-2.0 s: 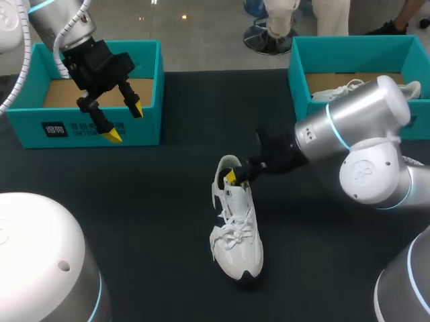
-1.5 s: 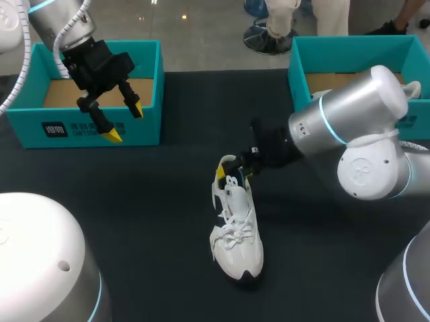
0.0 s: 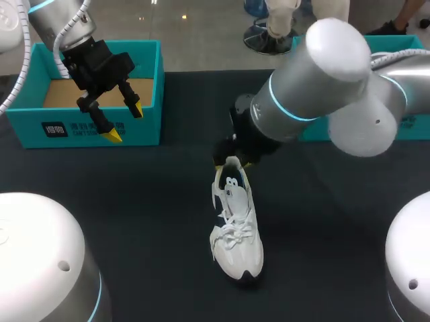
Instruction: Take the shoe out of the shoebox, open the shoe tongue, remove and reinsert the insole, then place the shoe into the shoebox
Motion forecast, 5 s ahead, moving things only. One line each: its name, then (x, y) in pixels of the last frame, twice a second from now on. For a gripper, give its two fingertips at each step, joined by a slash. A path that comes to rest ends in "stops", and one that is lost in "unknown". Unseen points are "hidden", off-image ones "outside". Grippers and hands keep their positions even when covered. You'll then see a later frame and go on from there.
right gripper: (218, 172)/(243, 169) (222, 179)/(240, 177) (226, 186)/(237, 184) (230, 191)/(235, 190) (231, 189)/(236, 188) (232, 189)/(237, 188) (232, 192)/(237, 190) (232, 191)/(237, 190) (232, 189)/(237, 188) (232, 192)/(237, 191) (231, 193)/(236, 191)

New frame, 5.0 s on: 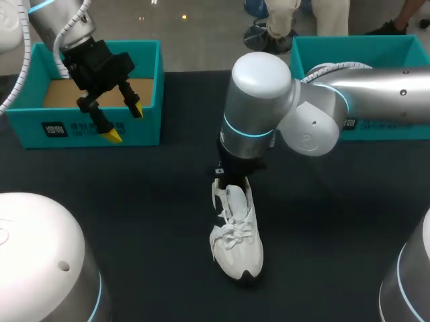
right gripper: (231, 193)/(236, 191) (230, 186)/(234, 184) (235, 192)/(241, 191) (239, 195)/(244, 194) (229, 194)/(243, 193) (219, 191)/(241, 190) (212, 191)/(247, 190) (208, 192)/(247, 190) (207, 184)/(247, 180) (208, 192)/(251, 187) (216, 199)/(251, 196)

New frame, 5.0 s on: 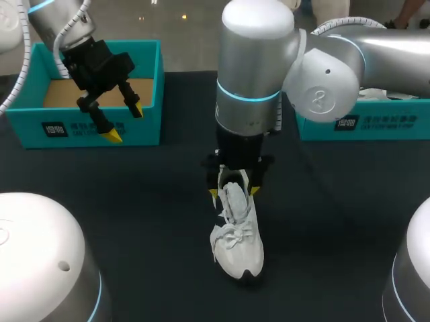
right gripper: (216, 199)/(251, 196) (222, 201)/(246, 199) (229, 203)/(240, 201) (234, 202)/(237, 201) (236, 195)/(239, 193) (234, 191)/(244, 185) (229, 192)/(250, 177) (231, 193)/(249, 171) (238, 194)/(239, 167) (236, 185)/(228, 156) (228, 175)/(219, 145)

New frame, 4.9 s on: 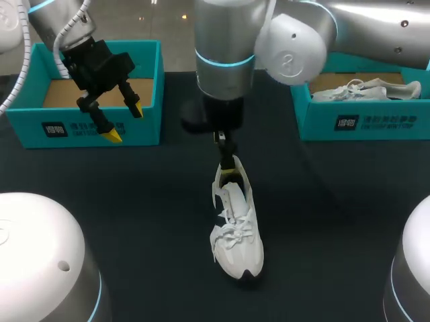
white sneaker: (237, 222) (237, 222) (237, 222) (237, 222) (237, 222) (243, 212) (248, 203) (271, 151) (268, 142) (268, 142) (291, 119)
right gripper: (228, 174)/(218, 145) (227, 175)/(220, 146) (229, 178)/(225, 152) (228, 179)/(225, 154) (232, 176)/(230, 165) (232, 163)/(231, 153) (233, 150)/(231, 141) (249, 95)/(247, 85) (245, 84)/(243, 75) (245, 84)/(243, 75) (271, 63)/(269, 55)

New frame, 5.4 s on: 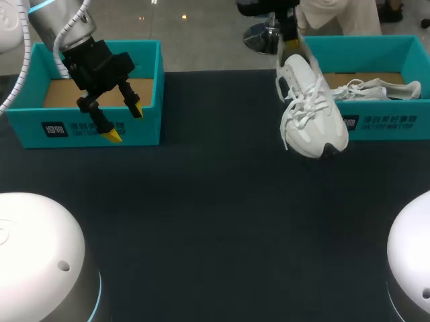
white sneaker: (310, 101) (359, 68) (364, 61) (370, 54) (381, 45) (398, 36) (398, 27) (398, 25) (375, 22) (366, 21) (366, 24)
right gripper: (292, 47)/(290, 39) (346, 17)/(343, 10) (354, 11)/(351, 5) (361, 6)/(359, 1) outside outside outside outside outside outside outside

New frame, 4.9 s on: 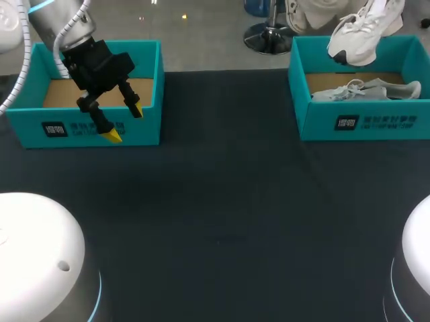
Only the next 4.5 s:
white sneaker: (367, 26) (361, 18) (356, 19) (360, 26) (361, 30) (360, 38) (358, 50) (356, 59) (355, 66) (354, 72)
right gripper: outside outside outside (414, 9)/(419, 10) (414, 14)/(420, 15) (411, 23)/(417, 24) (407, 36)/(413, 37) (403, 47)/(409, 49) (400, 56)/(407, 57) (398, 65)/(404, 66)

